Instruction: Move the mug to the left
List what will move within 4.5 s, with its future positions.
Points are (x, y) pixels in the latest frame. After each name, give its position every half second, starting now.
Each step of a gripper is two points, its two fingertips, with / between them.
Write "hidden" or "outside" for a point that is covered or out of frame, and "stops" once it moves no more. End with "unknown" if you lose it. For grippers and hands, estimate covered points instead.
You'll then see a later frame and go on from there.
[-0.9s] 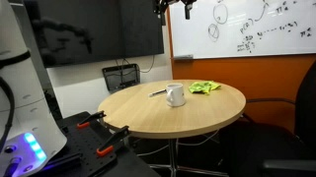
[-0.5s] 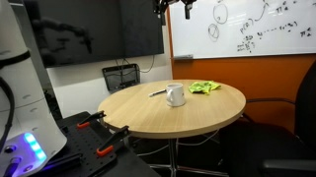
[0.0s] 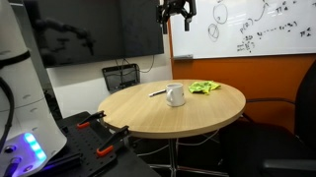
white mug: (175, 95) (175, 95) (175, 95) (175, 95) (176, 94) (173, 93) (162, 92) (152, 93) stops
gripper: (187, 32)/(167, 34) (180, 68)/(164, 66) (187, 83)/(172, 80) (190, 90)/(178, 88) (186, 92)/(183, 92) (185, 89)/(184, 89) (171, 88)/(170, 89) (159, 89)/(157, 89) (159, 91)/(157, 91) (161, 85)/(152, 86)

